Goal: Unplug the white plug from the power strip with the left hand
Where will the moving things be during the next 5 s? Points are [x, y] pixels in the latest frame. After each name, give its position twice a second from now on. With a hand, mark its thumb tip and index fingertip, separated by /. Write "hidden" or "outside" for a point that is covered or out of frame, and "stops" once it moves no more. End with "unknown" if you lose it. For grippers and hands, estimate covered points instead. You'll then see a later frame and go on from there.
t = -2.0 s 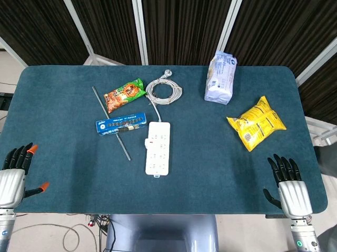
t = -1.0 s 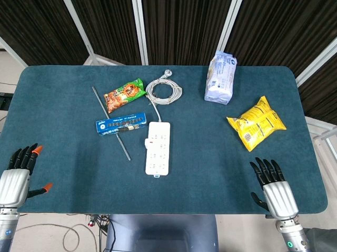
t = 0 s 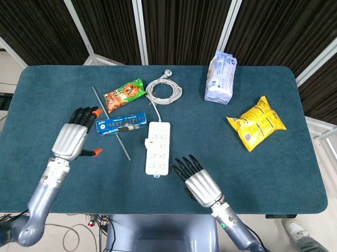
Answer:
left robot hand: [102, 150]/[102, 110] [130, 142]/[136, 107] [141, 145]/[150, 112] [149, 151]/[158, 120] [153, 155]/[163, 128] [155, 156]/[162, 132] [154, 155]/[161, 135] [154, 154]/[160, 137] [154, 153]/[159, 139] [153, 151]/[157, 140] [151, 150]/[155, 139]
right robot hand: [186, 189]/[171, 165] [170, 191]/[154, 167] [162, 190]/[146, 168] stops

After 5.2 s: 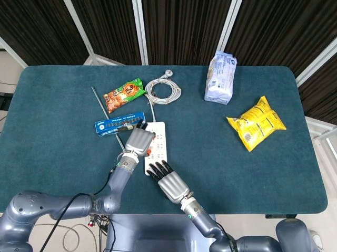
left robot hand: [150, 150]/[154, 138] [149, 149]/[153, 138] [152, 148]/[155, 137] [153, 148]/[157, 137] [154, 148]/[158, 138] [153, 148]/[156, 137] [157, 149]/[161, 138] [148, 147]/[152, 136] [152, 146]/[155, 136] [153, 147]/[157, 137] [155, 148]/[158, 137]

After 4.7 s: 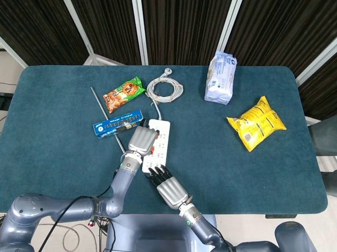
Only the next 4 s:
white plug: hidden [151, 142] [151, 138] [150, 132] [139, 141] [129, 149] [122, 155] stops
left robot hand: [153, 148]/[157, 138] [156, 148]/[159, 137] [156, 143]/[159, 133] [154, 138]/[155, 127] [141, 147]/[143, 134] [127, 154]/[131, 133] [114, 157]/[115, 126] [82, 167]/[75, 132] [54, 179]/[40, 143]
right robot hand: [161, 194]/[146, 175] [161, 194]/[146, 175] [160, 194]/[145, 175] [161, 190]/[146, 169] [172, 178]/[158, 154] [183, 169]/[171, 144] [202, 163]/[194, 138] [235, 168]/[233, 142] [258, 177]/[260, 150]

